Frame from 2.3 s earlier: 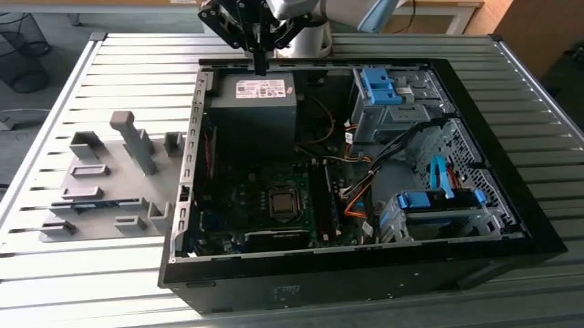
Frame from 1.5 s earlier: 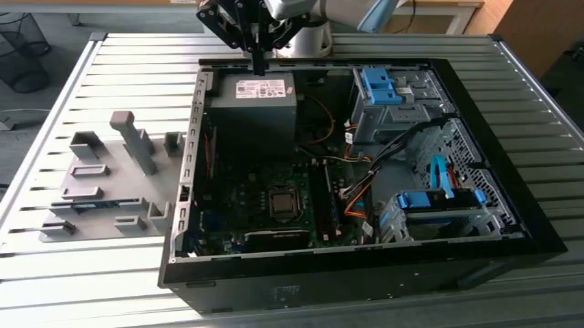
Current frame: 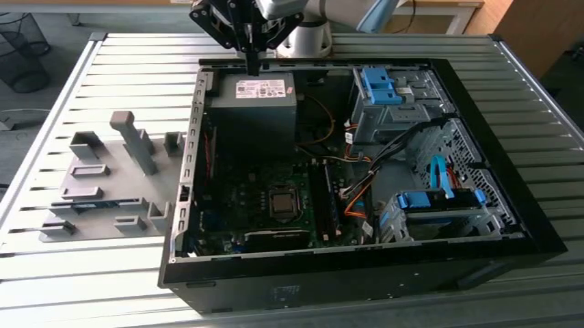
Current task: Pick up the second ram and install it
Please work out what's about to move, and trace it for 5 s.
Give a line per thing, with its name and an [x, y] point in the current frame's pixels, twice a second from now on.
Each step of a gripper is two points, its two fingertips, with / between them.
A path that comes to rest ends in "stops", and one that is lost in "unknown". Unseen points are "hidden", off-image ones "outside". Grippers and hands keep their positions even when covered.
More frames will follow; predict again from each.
gripper: [254, 75]/[254, 75] [252, 75]/[252, 75] [251, 76]/[251, 76] [250, 76]/[250, 76] [249, 76]/[248, 76] [247, 76]/[247, 76] [245, 76]/[245, 76] [243, 76]/[242, 76] [239, 76]/[239, 76] [235, 76]/[235, 76] [229, 77]/[229, 77]

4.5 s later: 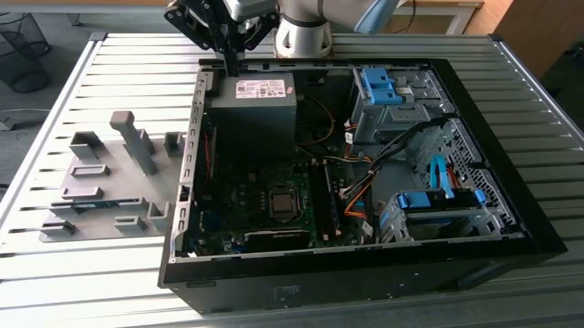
gripper: [235, 76]/[235, 76] [229, 77]/[229, 77] [223, 77]/[223, 77] [219, 77]/[219, 77] [214, 77]/[214, 77] [211, 77]/[211, 77] [207, 77]/[207, 77] [204, 78]/[204, 78] [202, 78]/[202, 78] stops

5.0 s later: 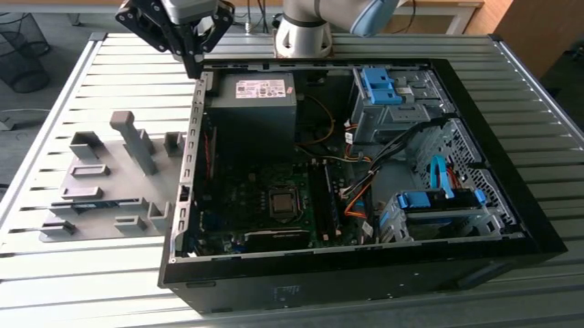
gripper: [197, 78]/[197, 78] [195, 79]/[195, 79] [193, 79]/[193, 79] [191, 79]/[191, 79] [189, 80]/[189, 80] [187, 80]/[187, 80] [185, 80]/[185, 80] [183, 81]/[183, 81] [181, 81]/[181, 81] [178, 81]/[178, 81] [172, 81]/[172, 81]

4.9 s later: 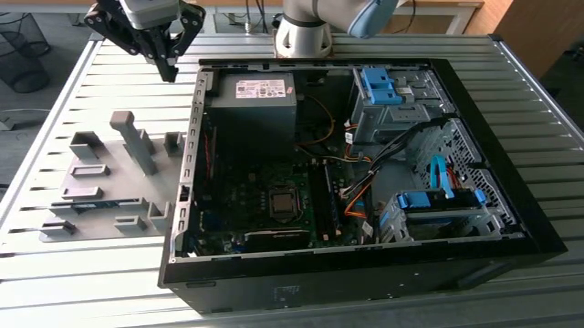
gripper: [173, 81]/[173, 81] [169, 84]/[169, 84] [164, 90]/[164, 90] [156, 93]/[156, 93] [146, 93]/[146, 93] [145, 93]/[145, 93] [145, 93]/[144, 93] [144, 93]/[144, 93] [143, 94]/[143, 94] [140, 94]/[139, 94] [135, 94]/[135, 94]

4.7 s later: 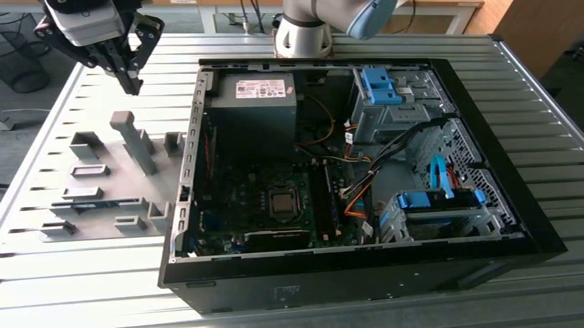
gripper: [138, 94]/[138, 94] [134, 94]/[133, 94] [131, 94]/[130, 94] [128, 94]/[128, 94] [126, 94]/[126, 94] [124, 94]/[123, 94] [122, 94]/[122, 94] [120, 94]/[120, 94] [120, 94]/[120, 94] [117, 95]/[117, 95] [104, 99]/[104, 99]

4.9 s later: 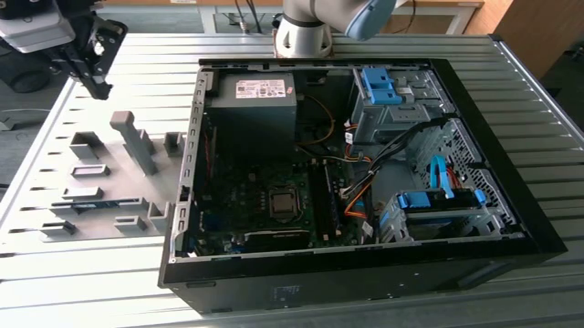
gripper: [108, 98]/[108, 98] [90, 100]/[89, 100] [77, 106]/[77, 106] [60, 111]/[60, 111] [40, 114]/[40, 114] [29, 116]/[29, 116] stops

